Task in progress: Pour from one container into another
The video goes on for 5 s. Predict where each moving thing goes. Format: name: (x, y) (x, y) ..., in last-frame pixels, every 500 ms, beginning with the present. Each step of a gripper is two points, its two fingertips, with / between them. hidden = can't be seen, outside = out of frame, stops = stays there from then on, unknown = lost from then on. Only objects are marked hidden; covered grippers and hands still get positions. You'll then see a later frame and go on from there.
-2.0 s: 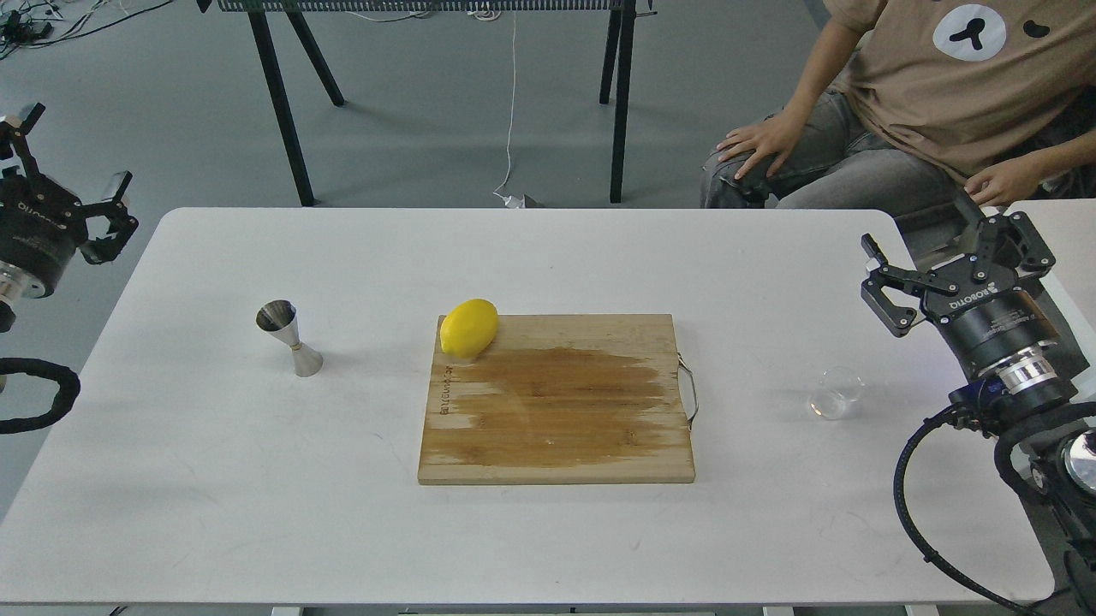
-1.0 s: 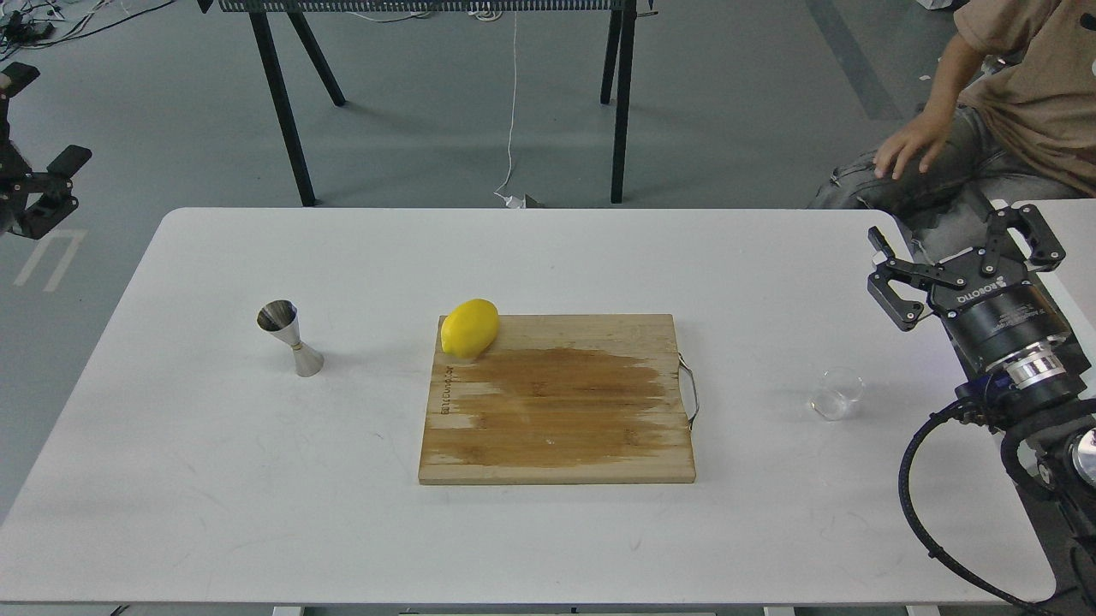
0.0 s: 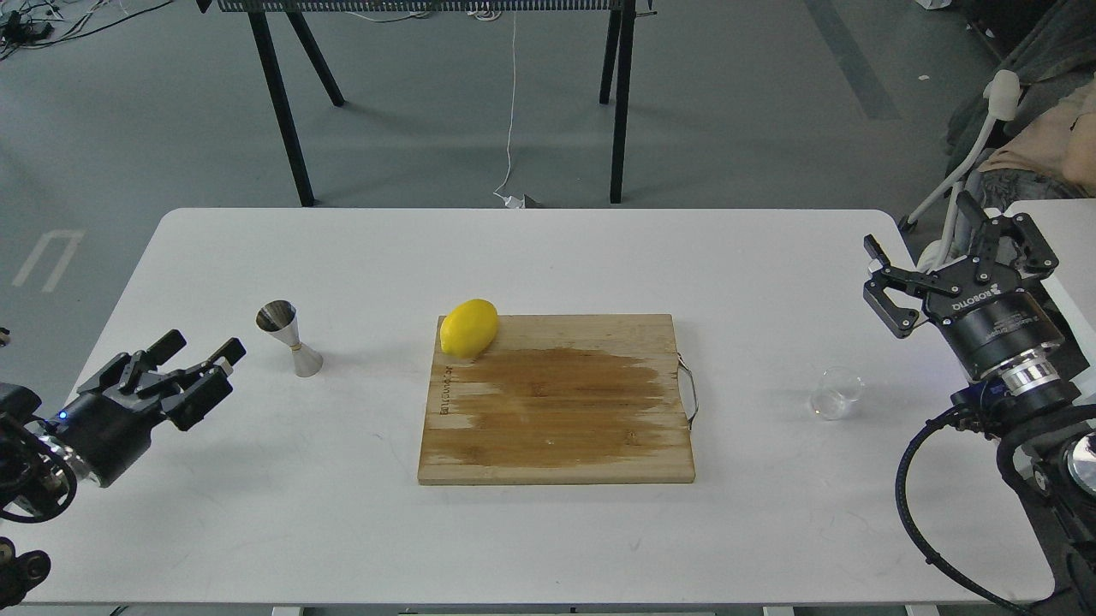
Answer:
steel jigger: (288, 337) (288, 337) (288, 337) (288, 337) (288, 337) (286, 332) (283, 244) (496, 174) (599, 341) (574, 370) (571, 373)
robot's left gripper: (238, 341)/(182, 332) (281, 386)/(226, 383) (310, 361)/(256, 359) (326, 337)/(271, 337) (330, 325)/(288, 326) (307, 327)/(301, 327) (309, 248)/(304, 247) (503, 154)/(498, 152) (639, 338)/(635, 333) (603, 379)/(593, 368) (597, 379)/(586, 368)
robot's right gripper: (963, 193)/(876, 232) (963, 194)/(876, 232) (965, 192)/(877, 230) (969, 188)/(880, 227) (970, 187)/(881, 226) (969, 187)/(880, 226) (974, 185)/(884, 224) (983, 157)/(891, 197) stops

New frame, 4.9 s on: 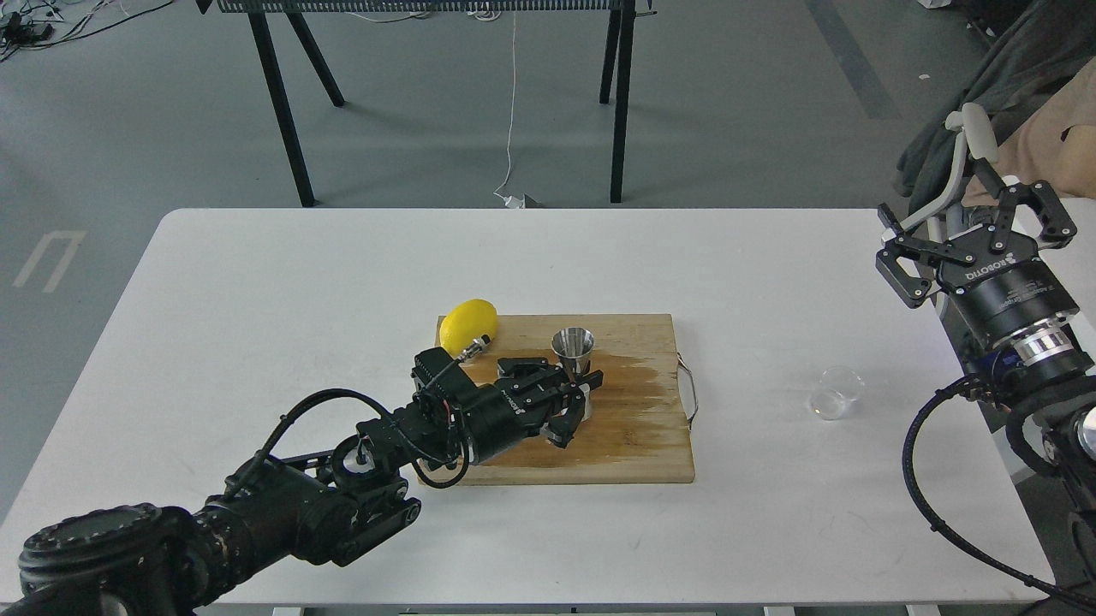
robot's left gripper: (602, 379)/(591, 369) (590, 382)/(571, 365) (595, 398)/(557, 362) (592, 411)/(554, 376) (590, 414)/(552, 379) (571, 417)/(533, 383) (503, 400)/(465, 368) (333, 250)/(301, 260) (91, 106)/(144, 166) outside/(66, 166) (7, 125)/(83, 176)
robot's right gripper: (981, 160)/(890, 200) (981, 161)/(890, 201) (981, 162)/(890, 202) (975, 163)/(885, 203) (975, 164)/(885, 203) (974, 165)/(884, 204) (975, 165)/(884, 204) (969, 167)/(879, 207) (943, 181)/(858, 220) (968, 201)/(881, 232) (1064, 306)/(969, 322)

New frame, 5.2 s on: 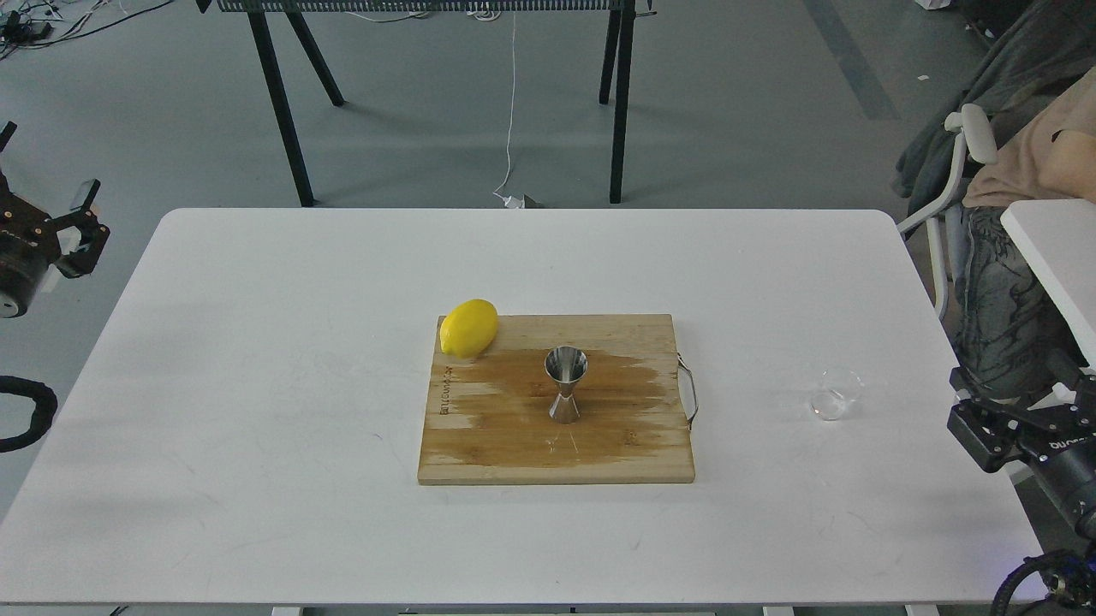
small clear glass cup: (836, 395) (836, 395) (836, 395) (836, 395) (836, 395) (836, 395) (835, 394) (823, 363) (755, 293) (639, 280) (594, 311)
robot's left gripper: (12, 134)/(86, 185) (28, 154)/(98, 204) (34, 159)/(102, 208) (39, 164)/(106, 214) (48, 170)/(114, 219) (51, 176)/(116, 224) (47, 179)/(112, 227) (52, 182)/(115, 231) (51, 181)/(115, 230) (50, 180)/(115, 228) (64, 180)/(127, 228)
robot's right gripper: (1053, 361)/(962, 375) (949, 421)/(877, 433) (890, 422)/(825, 433) (871, 409)/(808, 420) (877, 393)/(814, 403) (858, 385)/(807, 393) (840, 386)/(809, 391) (835, 374)/(809, 379) (768, 244)/(741, 262) (623, 256)/(610, 285) (591, 280)/(586, 308)

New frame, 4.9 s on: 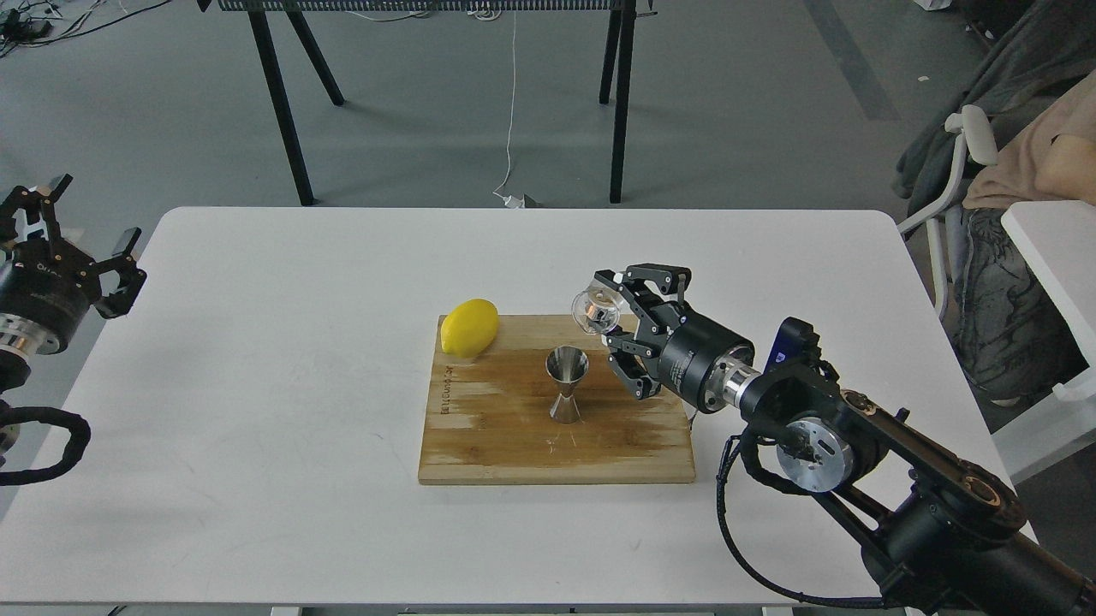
small clear glass cup: (598, 310) (575, 317) (572, 322) (567, 330) (568, 327) (566, 326) (563, 320) (563, 317) (565, 317) (562, 310) (650, 213)
robot's right gripper: (597, 277)/(590, 306) (570, 284)/(570, 312) (563, 290)/(568, 315) (557, 300)/(565, 322) (561, 294)/(572, 314) (556, 298)/(569, 317) (549, 297)/(563, 313) (549, 297)/(564, 311) (548, 300)/(564, 313) (548, 289)/(562, 306) (662, 186)/(642, 212)

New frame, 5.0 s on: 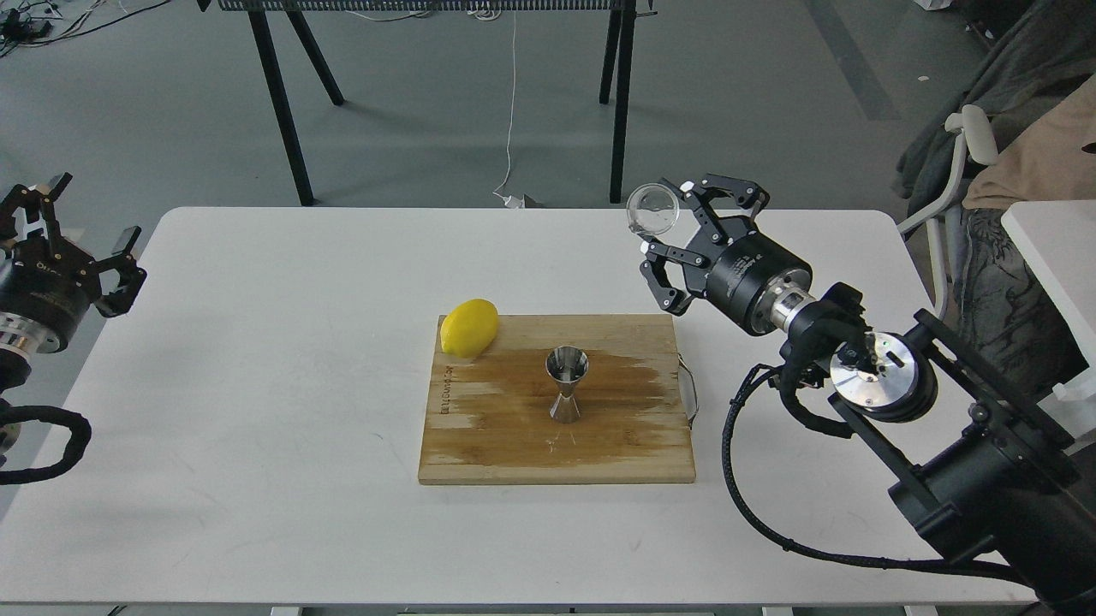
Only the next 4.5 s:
small clear glass cup: (652, 210) (881, 296) (879, 366) (845, 387) (838, 396) stops
robot's left gripper: (64, 180)/(127, 228) (65, 183)/(129, 231) (72, 186)/(134, 234) (72, 187)/(135, 235) (72, 187)/(135, 235) (73, 188)/(135, 236) (72, 192)/(134, 239) (83, 199)/(144, 245) (97, 212)/(158, 258) (92, 204)/(154, 250)
robot's right gripper: (668, 185)/(647, 211) (889, 291)/(860, 294) (886, 365)/(858, 365) (854, 382)/(824, 383) (855, 388)/(816, 389) (872, 391)/(806, 394) (876, 374)/(808, 380) (935, 230)/(853, 255) (923, 219)/(842, 254) (930, 225)/(849, 256)

